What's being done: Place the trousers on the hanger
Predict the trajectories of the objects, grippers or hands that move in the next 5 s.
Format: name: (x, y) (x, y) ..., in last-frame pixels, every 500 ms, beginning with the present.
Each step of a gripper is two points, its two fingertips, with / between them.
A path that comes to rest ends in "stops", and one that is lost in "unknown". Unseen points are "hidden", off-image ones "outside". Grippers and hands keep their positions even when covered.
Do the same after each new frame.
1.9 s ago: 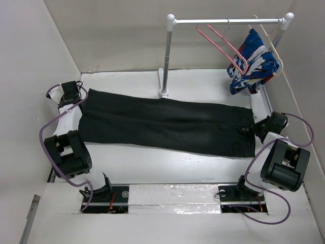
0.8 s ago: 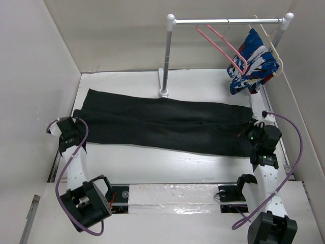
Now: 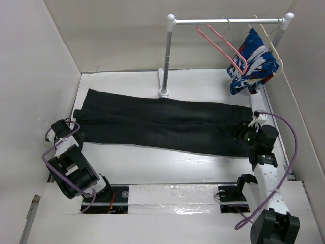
black trousers: (166, 124) (167, 123) (166, 125) (159, 124) (153, 123) (151, 122) (151, 122) (162, 126) (167, 131) (173, 128) (172, 125)
robot's left gripper: (82, 146)/(84, 139) (85, 135)/(85, 134) (76, 116)/(77, 114) (76, 123)/(77, 122) (85, 126)/(86, 125) (86, 126)/(88, 126) (84, 127)/(86, 127) (83, 127)/(84, 127) (78, 124)/(79, 123) (92, 118)/(93, 117) (88, 108)/(89, 107)
robot's right gripper: (227, 126)/(230, 127) (221, 130)/(230, 132) (228, 131)/(238, 136) (225, 130)/(234, 135) (215, 115)/(224, 119) (236, 132)/(243, 136) (237, 135)/(241, 139) (264, 131)/(264, 131) (272, 134)/(272, 134) (271, 125)/(271, 125) (268, 117)/(268, 117)

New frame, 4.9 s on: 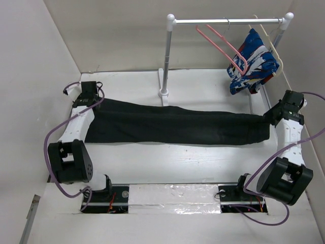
black trousers: (172, 126) (173, 122) (173, 118) (172, 117) (171, 116) (170, 116) (165, 117) (166, 121) (182, 129) (190, 136) (175, 132)
robot's left gripper: (88, 110)/(89, 109) (90, 96)/(91, 95) (95, 91)/(96, 90) (99, 90)/(105, 87) (135, 90)/(136, 90) (150, 120)/(151, 120) (154, 122)/(155, 121) (160, 126)/(161, 125) (180, 145)/(182, 145) (198, 160)/(199, 160) (150, 124)/(151, 124)
robot's right gripper: (268, 118)/(268, 118) (264, 115)/(264, 115) (258, 113)/(258, 113) (254, 103)/(262, 111) (256, 129)/(264, 141) (251, 134)/(256, 141) (244, 124)/(244, 124) (235, 116)/(235, 116) (254, 120)/(254, 120) (232, 102)/(232, 102) (183, 90)/(183, 90)

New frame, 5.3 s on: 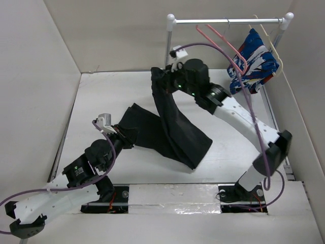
black trousers: (167, 127) (153, 135) (157, 132) (157, 132) (157, 132) (152, 131) (148, 132) (150, 136) (151, 133) stops
robot's left gripper: (138, 128)/(140, 128) (117, 125)/(119, 125) (140, 125)/(149, 122) (115, 133)/(122, 124) (119, 124)/(124, 118) (122, 115)/(123, 114) (117, 117)/(118, 116) (109, 143)/(115, 133) (116, 130)/(117, 129) (129, 118)/(130, 118) (171, 129)/(172, 129)
robot's right gripper: (156, 81)/(156, 81) (112, 120)/(121, 114) (173, 115)/(173, 115) (191, 145)/(202, 141) (193, 150)/(202, 146) (195, 150)/(205, 146) (194, 153)/(205, 149) (189, 151)/(198, 148) (194, 133)/(194, 133) (203, 116)/(204, 115) (236, 46)/(251, 43)

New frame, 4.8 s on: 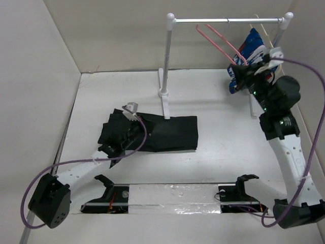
pink hanger: (224, 47) (224, 47) (222, 48) (222, 56) (216, 89) (206, 123) (204, 127) (203, 127) (208, 123) (207, 127) (201, 135)
robot's left gripper: (155, 122)/(156, 122) (170, 127)/(171, 128) (167, 127)/(170, 128) (166, 126)/(171, 128) (169, 127)/(176, 130) (201, 144)/(211, 147) (206, 141)/(216, 141) (204, 136)/(213, 134) (213, 135)/(216, 135) (205, 141)/(207, 141) (200, 147)/(202, 147)
robot's right gripper: (232, 65)/(232, 65) (233, 58)/(245, 56) (233, 59)/(233, 59) (238, 56)/(238, 56) (226, 102)/(226, 102) (216, 138)/(216, 138) (211, 142)/(211, 142) (211, 142)/(211, 142) (210, 143)/(210, 143) (207, 141)/(217, 140) (206, 136)/(206, 136)

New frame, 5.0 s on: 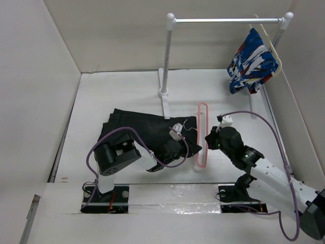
black trousers: (149, 132) (149, 132) (149, 132) (150, 132) (162, 131) (174, 131) (179, 130) (179, 130) (174, 133) (170, 136) (167, 137)
pink hanger: (202, 135) (198, 134) (196, 134) (195, 133) (191, 132) (185, 132) (182, 132) (181, 131) (176, 133) (173, 131) (172, 129)
robot's left gripper: (201, 147)/(202, 147) (196, 145)/(197, 145) (195, 145)/(197, 144) (194, 144)/(195, 144) (188, 141)/(189, 141) (179, 140)/(180, 140) (177, 140)/(178, 140) (180, 142)/(181, 141) (174, 142)/(176, 142) (171, 137)/(173, 137) (170, 139)/(171, 139)
robot's right gripper: (206, 137)/(206, 137) (198, 128)/(200, 128) (194, 127)/(196, 127) (194, 128)/(194, 128) (210, 122)/(210, 122) (223, 120)/(223, 120) (227, 121)/(227, 121) (227, 119)/(227, 119) (225, 121)/(230, 122) (192, 129)/(194, 128) (170, 133)/(175, 133)

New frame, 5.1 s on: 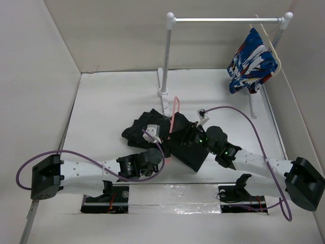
black trousers: (167, 138) (165, 129) (168, 122) (189, 99) (205, 73) (207, 68) (212, 60) (213, 60) (210, 62) (209, 67) (209, 62)
pink hanger: (172, 129) (172, 121) (174, 114) (186, 85) (201, 51) (204, 47) (209, 39) (212, 40) (209, 41) (209, 46) (210, 43)
robot's left gripper: (170, 139)/(172, 139) (172, 138)/(174, 139) (161, 123)/(169, 125) (141, 119)/(149, 119) (138, 123)/(147, 123) (138, 123)/(147, 123) (140, 124)/(149, 124) (140, 124)/(150, 124) (144, 125)/(154, 126) (141, 115)/(153, 115) (149, 123)/(158, 124)
robot's right gripper: (169, 133)/(174, 133) (165, 130)/(165, 130) (167, 119)/(167, 119) (179, 88)/(179, 89) (191, 54)/(191, 55) (188, 65)/(188, 66) (202, 39)/(202, 40) (205, 40)/(205, 41) (209, 43)/(207, 51) (205, 93)/(208, 91) (211, 133)/(223, 124)

